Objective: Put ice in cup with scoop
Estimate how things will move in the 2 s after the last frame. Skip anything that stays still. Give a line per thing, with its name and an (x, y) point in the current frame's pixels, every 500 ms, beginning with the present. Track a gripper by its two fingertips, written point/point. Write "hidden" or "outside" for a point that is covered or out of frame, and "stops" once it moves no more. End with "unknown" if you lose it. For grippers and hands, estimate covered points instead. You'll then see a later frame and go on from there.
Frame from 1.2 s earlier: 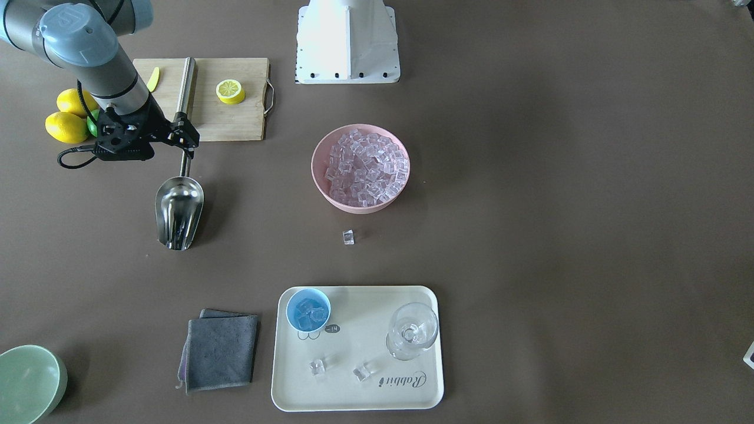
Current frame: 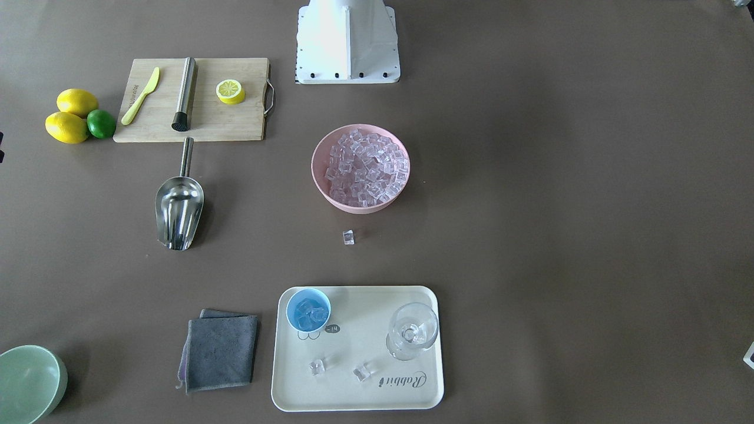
robot's right gripper: (1, 160)/outside outside outside stops

